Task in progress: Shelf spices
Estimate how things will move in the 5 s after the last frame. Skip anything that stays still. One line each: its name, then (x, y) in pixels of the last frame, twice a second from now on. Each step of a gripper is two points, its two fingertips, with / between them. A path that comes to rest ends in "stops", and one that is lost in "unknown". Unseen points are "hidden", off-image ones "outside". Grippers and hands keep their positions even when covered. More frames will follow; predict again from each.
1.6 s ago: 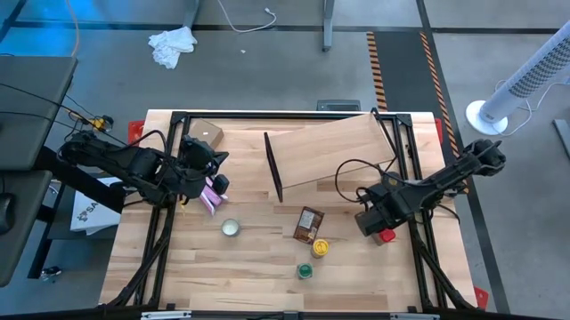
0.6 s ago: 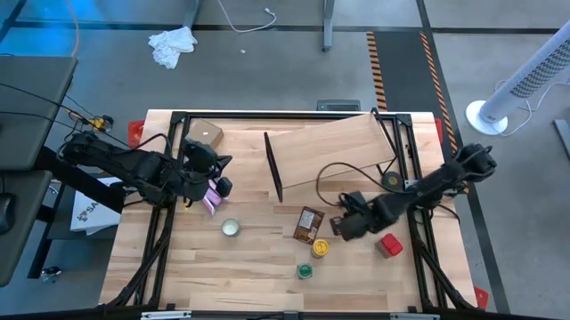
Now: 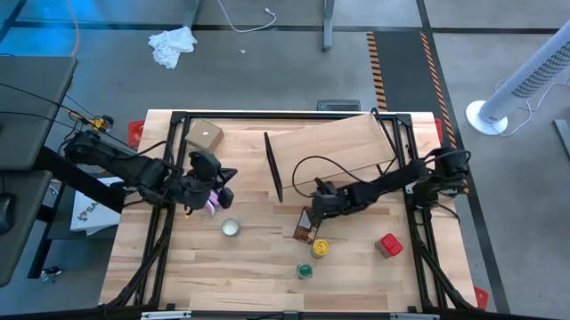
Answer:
wooden shelf with black legs: (330, 153) (330, 153) (330, 153) (327, 153) (323, 152) (319, 151) (317, 151) stops
brown spice packet: (308, 225) (305, 231) (301, 237) stops
robot's left gripper: (237, 171)/(237, 171) (237, 171)/(237, 171) (238, 169)/(238, 169) (242, 174)/(242, 174) (241, 174)/(241, 174) (224, 171)/(224, 171) (236, 167)/(236, 167) (243, 157)/(243, 157) (247, 148)/(247, 148) (254, 154)/(254, 154) (249, 141)/(249, 141)
robot's right gripper: (318, 211)/(318, 211) (312, 224)/(312, 224) (334, 195)/(334, 195) (397, 134)/(397, 134) (401, 149)/(401, 149) (383, 159)/(383, 159) (377, 168)/(377, 168) (395, 148)/(395, 148) (387, 145)/(387, 145) (381, 150)/(381, 150) (378, 163)/(378, 163)

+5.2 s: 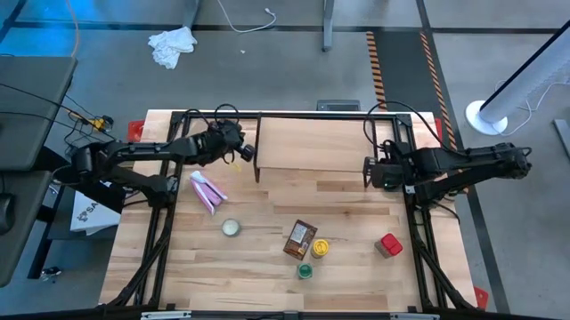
robot's left gripper: (246, 135)/(246, 135) (241, 133)/(241, 133) (235, 148)/(235, 148) (251, 167)/(251, 167) (268, 166)/(268, 166) (268, 163)/(269, 165) (281, 178)/(283, 193) (306, 175)/(306, 193) (316, 215)/(312, 232) (321, 236)/(314, 252) (327, 239)/(321, 255)
robot's right gripper: (376, 167)/(376, 167) (383, 166)/(383, 166) (387, 170)/(387, 170) (381, 186)/(381, 186) (380, 183)/(380, 183) (380, 180)/(380, 180) stops

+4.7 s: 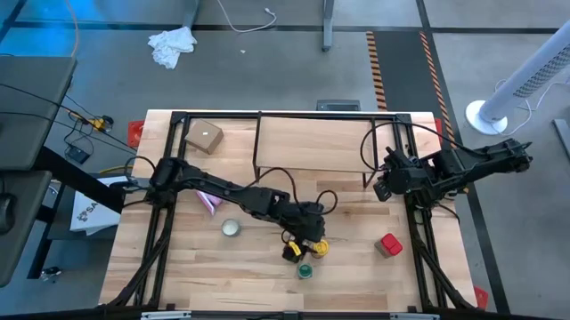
yellow-lidded spice jar: (320, 248) (320, 248) (320, 249) (323, 247) (298, 157) (278, 124) (276, 126) (274, 129) stops
robot's left gripper: (323, 237)/(316, 253) (323, 242)/(316, 258) (323, 240)/(317, 256) (328, 240)/(323, 254) (300, 146)/(303, 161) (275, 116)/(282, 126) (268, 123)/(277, 135) (262, 114)/(274, 128) (252, 144)/(261, 162) (252, 209)/(258, 228) (255, 206)/(260, 225)
robot's right gripper: (378, 179)/(378, 179) (377, 177)/(377, 177) (377, 177)/(377, 177) (377, 176)/(377, 176) (377, 176)/(377, 176) (377, 175)/(377, 175) (377, 175)/(377, 175) (377, 175)/(377, 175) (369, 184)/(369, 184) (358, 223)/(358, 222) (378, 245)/(384, 234)

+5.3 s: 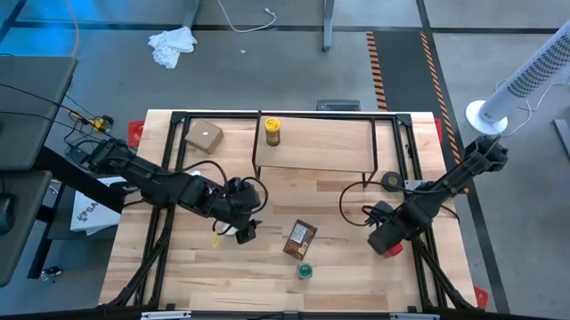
green-lidded spice jar: (305, 271) (305, 271) (305, 271) (305, 271) (305, 271) (305, 271) (305, 270) (306, 270) (310, 241) (303, 172) (292, 134)
robot's left gripper: (256, 203)/(261, 221) (257, 203)/(263, 221) (258, 203)/(263, 222) (259, 205)/(265, 223) (284, 232)/(281, 253) (303, 256)/(296, 276) (308, 260)/(300, 279) (312, 261)/(304, 280) (314, 257)/(310, 270) (305, 142)/(311, 153) (289, 118)/(296, 126)
robot's right gripper: (382, 240)/(394, 229) (383, 247)/(396, 238) (379, 250)/(393, 241) (378, 249)/(391, 240) (379, 250)/(392, 240) (381, 254)/(394, 244) (381, 254)/(394, 244) (381, 254)/(394, 244) (381, 254)/(394, 244) (379, 251)/(392, 242) (371, 245)/(386, 237)

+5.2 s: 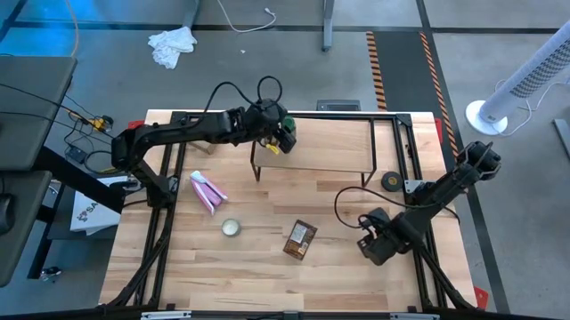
red-lidded spice tin: hidden (383, 245) (383, 245) hidden (384, 244) (384, 244) hidden hidden hidden (314, 139) (314, 138)
robot's left gripper: (286, 119)/(293, 127) (287, 119)/(299, 132) (296, 107)/(307, 124) (303, 131)/(311, 150) (300, 138)/(309, 157) (299, 139)/(308, 158) (295, 140)/(303, 160) (233, 99)/(247, 118) (215, 105)/(229, 122) (221, 112)/(232, 132) (223, 116)/(234, 135)
robot's right gripper: (370, 244)/(385, 236) (368, 241)/(383, 234) (369, 241)/(383, 234) (379, 248)/(392, 239) (379, 250)/(391, 240) (380, 250)/(392, 240) (378, 254)/(393, 246) (354, 230)/(365, 224) (320, 139)/(331, 137) (306, 135)/(320, 132) (314, 120)/(334, 114)

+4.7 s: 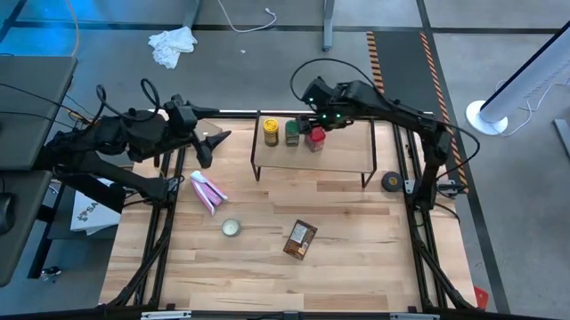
brown spice packet: (300, 239) (300, 239) (300, 239) (301, 240) (301, 240) (300, 223) (300, 205) (298, 187) (290, 166) (282, 144) (275, 127)
robot's left gripper: (220, 110)/(231, 130) (240, 153)/(247, 171) (269, 216)/(277, 229) (283, 234)/(294, 242) (290, 236)/(299, 243) (298, 241)/(298, 241) (295, 209)/(295, 209) (294, 181)/(294, 181) (289, 159)/(289, 159) (273, 142)/(273, 142) (261, 125)/(261, 125)
robot's right gripper: (304, 132)/(324, 128) (327, 131)/(347, 121) (340, 181)/(361, 170) (345, 195)/(367, 184) (345, 196)/(366, 185) (345, 195)/(366, 184) (351, 215)/(370, 202) (341, 210)/(359, 201) (334, 176)/(349, 169) (313, 142)/(321, 130) (293, 125)/(296, 114)

